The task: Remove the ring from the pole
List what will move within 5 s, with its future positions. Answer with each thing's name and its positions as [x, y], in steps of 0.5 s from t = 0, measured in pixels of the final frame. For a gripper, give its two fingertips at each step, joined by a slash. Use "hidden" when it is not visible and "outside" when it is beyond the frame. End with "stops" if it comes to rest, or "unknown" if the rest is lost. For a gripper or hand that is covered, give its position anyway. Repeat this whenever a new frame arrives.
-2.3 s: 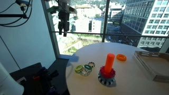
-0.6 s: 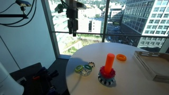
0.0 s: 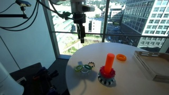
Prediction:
gripper: [82, 43]/[80, 39] [87, 51]/[85, 46] [87, 53]/[85, 47] [87, 55]/[86, 49] [91, 61]/[92, 53] [96, 66]/[97, 58] [98, 70]/[99, 61] [99, 72]/[102, 62] [99, 73]/[102, 63] [100, 74]/[103, 64] [100, 74]/[103, 65]

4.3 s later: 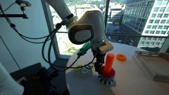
gripper: [100, 73]/[103, 64] [100, 74]/[103, 64] [101, 75]/[104, 65] [101, 76]/[104, 66] [102, 75]/[105, 67] [103, 75]/[105, 66] [104, 71]/[107, 62] [105, 64]/[108, 55] [101, 66]/[105, 55] [99, 68]/[102, 58] [100, 70]/[102, 60]

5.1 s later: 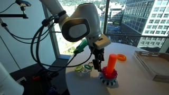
red bumpy ring: [109, 73] [109, 73] [110, 73] [110, 73] [111, 73] [112, 72] [114, 71] [117, 63] [119, 56] [120, 48] [113, 43]
orange pole with striped base: [110, 70] [110, 70] [110, 70] [110, 70] [111, 70] [112, 70] [112, 70] [113, 69] stops
gripper: [100, 71]/[103, 61] [101, 74]/[104, 64] [103, 74]/[106, 65] [104, 76]/[107, 66] [104, 76]/[107, 67] [105, 76]/[108, 67] [106, 73]/[109, 65] [109, 67]/[111, 58] [111, 60]/[113, 51] [113, 52]/[115, 43] [110, 45]/[111, 37]

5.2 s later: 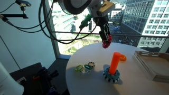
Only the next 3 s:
red bumpy ring: [107, 42] [77, 47] hidden [61, 67] hidden hidden hidden
gripper: [108, 43]/[109, 35] [105, 45]/[106, 38] [103, 52]/[103, 44] [99, 54]/[98, 47] [98, 52]/[95, 46] [96, 47]/[92, 41] [93, 35]/[90, 31]

